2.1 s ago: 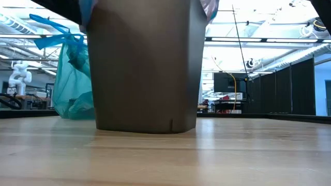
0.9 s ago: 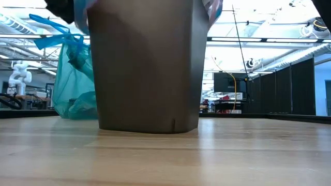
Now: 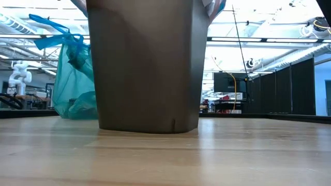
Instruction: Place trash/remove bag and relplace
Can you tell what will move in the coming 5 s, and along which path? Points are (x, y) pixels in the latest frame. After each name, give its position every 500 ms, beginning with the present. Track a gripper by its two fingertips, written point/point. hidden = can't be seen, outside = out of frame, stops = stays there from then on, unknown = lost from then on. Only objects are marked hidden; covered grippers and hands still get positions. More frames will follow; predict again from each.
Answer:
dark grey trash bin: (148, 63) (148, 63) (146, 63) (145, 63) (144, 63) (143, 63) (139, 63) (134, 63) stops
pink trash bag with blue drawstring: (152, 8) (148, 8) (158, 11) (169, 14) (169, 14) (167, 14) (162, 13) (155, 13) (150, 13) (151, 13) (165, 20)
right gripper: outside outside outside (209, 15)/(214, 18) (209, 14)/(213, 16) (209, 12)/(213, 14) (209, 14)/(213, 16) (208, 18)/(212, 20) (208, 22)/(212, 24) (209, 23)/(214, 25) (214, 41)/(219, 44)

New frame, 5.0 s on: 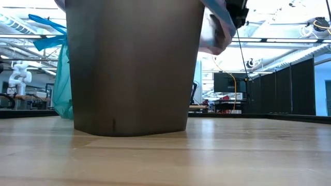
dark grey trash bin: (132, 64) (131, 65) (131, 66) (130, 66) (130, 66) (130, 66) (130, 66) (131, 67) (142, 66) (154, 64) (166, 64)
pink trash bag with blue drawstring: (165, 20) (168, 7) (167, 6) (166, 4) (167, 5) (168, 6) (166, 4) hidden hidden (150, 1) (163, 3)
right gripper: (214, 41)/(219, 44) (231, 11)/(235, 13) outside outside outside outside outside outside outside outside outside

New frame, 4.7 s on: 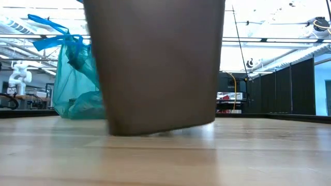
dark grey trash bin: (157, 63) (172, 65) (174, 64) (177, 64) (178, 64) (179, 64) (179, 64) (178, 64) (178, 64) (176, 64) (169, 64)
pink trash bag with blue drawstring: (150, 1) (172, 4) (172, 7) (170, 11) (168, 13) (175, 14) (179, 18) (179, 18) (179, 18) (177, 17) (172, 16)
left gripper: outside outside outside outside (118, 36)/(119, 32) (120, 35)/(121, 31) (122, 52)/(124, 49) (123, 56)/(124, 53) (123, 56)/(124, 53) (122, 58)/(123, 54) (119, 61)/(120, 57)
right gripper: outside outside outside outside outside (245, 8)/(248, 11) (241, 21)/(244, 25) outside outside (240, 18)/(242, 23) (232, 22)/(234, 27)

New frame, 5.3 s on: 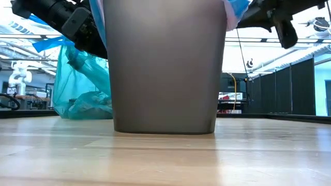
dark grey trash bin: (165, 64) (165, 60) (156, 64) (158, 65) stops
pink trash bag with blue drawstring: (169, 15) (157, 18) (160, 20) (162, 22) stops
left gripper: (117, 63)/(118, 59) (117, 65)/(118, 61) (110, 66)/(112, 63) (111, 66)/(113, 63) (104, 44)/(106, 37) (98, 22)/(100, 11) outside (95, 18)/(95, 13) outside outside (95, 42)/(98, 36)
right gripper: (227, 24)/(229, 29) (212, 28)/(214, 33) (206, 56)/(208, 60) (212, 59)/(214, 64) outside outside outside outside outside outside outside

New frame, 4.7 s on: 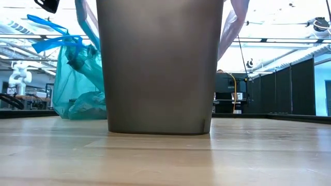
left gripper: outside (95, 42)/(98, 36) (96, 40)/(98, 34) (92, 41)/(95, 35) (85, 27)/(87, 21) (86, 25)/(88, 19) (90, 46)/(93, 37) (91, 52)/(94, 42) (91, 52)/(94, 42) (90, 52)/(94, 42) (89, 54)/(93, 44)

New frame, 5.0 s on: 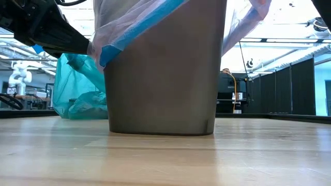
dark grey trash bin: (163, 65) (163, 65) (163, 65) (164, 65) (166, 65) (170, 65) stops
left gripper: (89, 54)/(93, 44) (91, 56)/(94, 46) (93, 57)/(95, 48) (92, 59)/(96, 50) (92, 59)/(96, 52) (92, 61)/(95, 53) (92, 62)/(95, 55) (92, 63)/(96, 56) (93, 63)/(96, 57) (99, 49)/(101, 43) (102, 41)/(104, 35)

